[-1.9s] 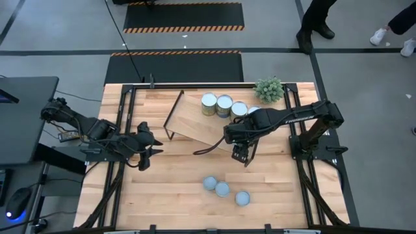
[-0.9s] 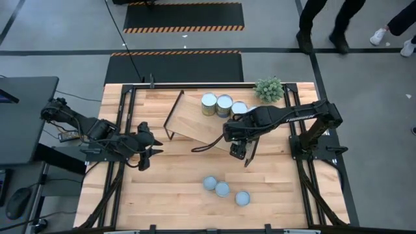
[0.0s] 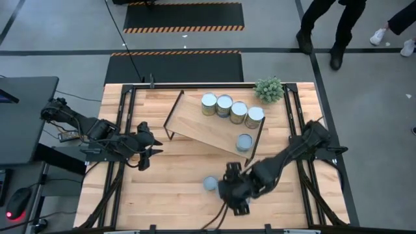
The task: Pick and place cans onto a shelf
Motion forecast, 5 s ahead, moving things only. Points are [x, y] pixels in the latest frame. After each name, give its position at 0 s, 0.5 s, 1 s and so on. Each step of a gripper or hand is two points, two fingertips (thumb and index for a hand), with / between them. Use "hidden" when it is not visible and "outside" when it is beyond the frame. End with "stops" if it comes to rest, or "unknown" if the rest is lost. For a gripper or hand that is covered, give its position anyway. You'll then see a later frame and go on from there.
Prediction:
robot's right gripper: [228, 200]/[226, 181] [241, 214]/[239, 194] [244, 210]/[240, 191] [242, 207]/[239, 189] [243, 208]/[241, 189] [245, 207]/[245, 189] [236, 196]/[237, 183] [220, 177]/[222, 163] [218, 153]/[221, 140] [220, 144]/[221, 131] [221, 146]/[222, 134]

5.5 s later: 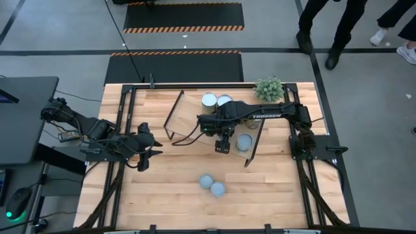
robot's right gripper: [222, 145]/[225, 130] [221, 145]/[225, 128] [224, 144]/[227, 127] [211, 140]/[214, 122] [212, 141]/[215, 128] [218, 139]/[220, 131] [218, 140]/[220, 133] [208, 162]/[208, 152] [213, 190]/[210, 171] [217, 197]/[212, 179] [218, 200]/[212, 182]

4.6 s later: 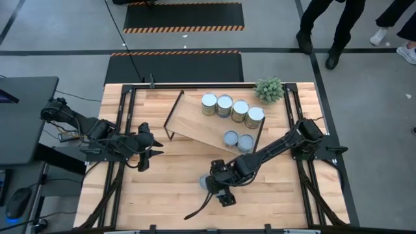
short silver can: [218, 189] hidden hidden hidden hidden hidden hidden hidden hidden hidden [217, 131]
robot's left gripper: [164, 146]/[164, 152] [164, 146]/[164, 152] [164, 146]/[164, 152] [164, 146]/[164, 152] [164, 146]/[164, 152] [164, 146]/[164, 152] [164, 146]/[164, 152] [164, 146]/[164, 152] [164, 146]/[164, 152] [164, 146]/[164, 152] [170, 151]/[170, 161]
robot's right gripper: [217, 197]/[213, 179] [219, 200]/[213, 182] [219, 197]/[213, 182] [212, 193]/[209, 179] [199, 159]/[200, 145] [207, 139]/[210, 126] [211, 137]/[215, 124] [211, 137]/[217, 124] [211, 137]/[217, 123] [214, 133]/[220, 117] [214, 146]/[220, 130]

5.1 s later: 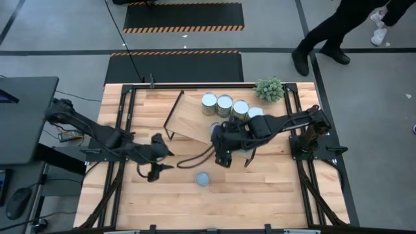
robot's left gripper: [173, 155]/[173, 166] [187, 168]/[186, 182] [203, 173]/[203, 187] [203, 174]/[203, 187] [190, 179]/[189, 191] [192, 174]/[193, 191] [196, 172]/[196, 189] [204, 171]/[203, 188] [205, 174]/[205, 186] [195, 148]/[197, 162] [199, 120]/[203, 132]
robot's right gripper: [215, 150]/[221, 134] [222, 166]/[229, 148] [226, 186]/[232, 166] [229, 187]/[236, 167] [229, 187]/[236, 167] [229, 188]/[236, 168] [229, 189]/[236, 169] [229, 188]/[236, 169] [230, 188]/[236, 169] [236, 184]/[243, 164] [236, 183]/[242, 163]

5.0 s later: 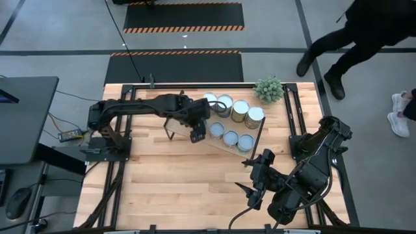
robot's left gripper: [199, 120]/[203, 132] [203, 123]/[206, 134] [202, 120]/[206, 136] [197, 115]/[201, 134] [184, 110]/[187, 124] [175, 116]/[178, 124] [164, 119]/[166, 124] [157, 119]/[159, 124] [155, 119]/[155, 121] [153, 118]/[153, 118] [158, 123]/[158, 123]
robot's right gripper: [236, 183]/[242, 163] [235, 182]/[242, 162] [236, 182]/[242, 162] [251, 158]/[258, 140] [262, 146]/[267, 130] [267, 140]/[270, 126] [268, 137]/[271, 124] [268, 135]/[271, 124] [268, 134]/[270, 125] [268, 127]/[269, 123] [265, 120]/[265, 120]

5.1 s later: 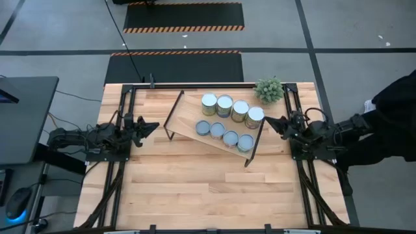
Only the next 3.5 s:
human hand: outside outside outside outside outside [1, 208]/[16, 190] [0, 207]/[11, 190] [0, 207]/[6, 191]
robot's right gripper: [265, 118]/[265, 118] [265, 111]/[265, 111] stops

